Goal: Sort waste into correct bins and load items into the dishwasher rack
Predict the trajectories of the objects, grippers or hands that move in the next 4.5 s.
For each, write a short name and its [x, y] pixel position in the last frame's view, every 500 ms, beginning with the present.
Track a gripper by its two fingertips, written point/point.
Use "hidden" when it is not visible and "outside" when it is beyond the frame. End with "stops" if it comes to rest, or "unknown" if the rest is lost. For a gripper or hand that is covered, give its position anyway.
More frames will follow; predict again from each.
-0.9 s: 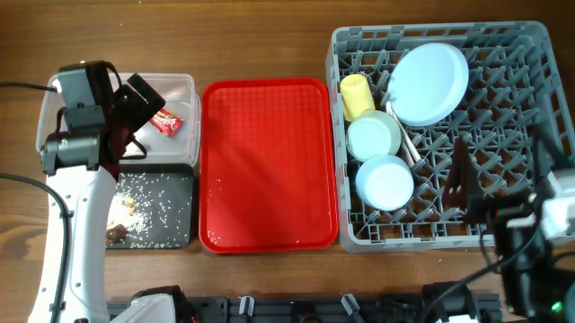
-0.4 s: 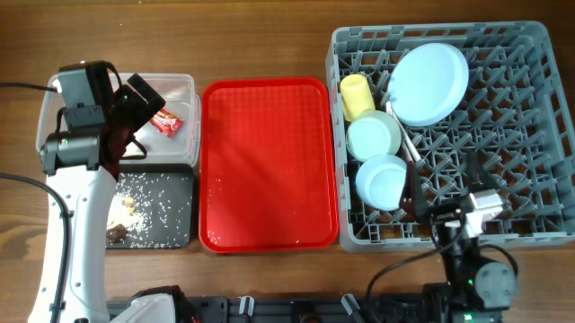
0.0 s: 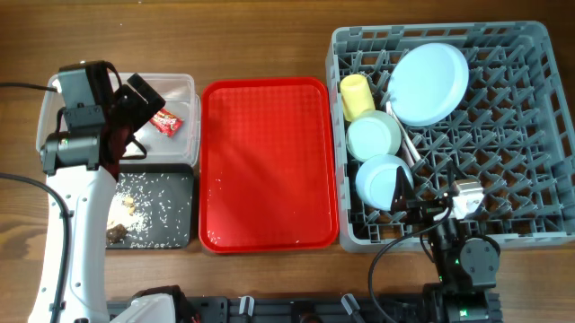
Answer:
robot's left gripper: [113, 122]/[150, 90] [113, 122]/[150, 90] [113, 122]/[150, 90] [112, 150]/[149, 118] [137, 166]/[171, 150] [152, 181]/[186, 169] [144, 170]/[193, 172] [134, 172]/[185, 171] stops

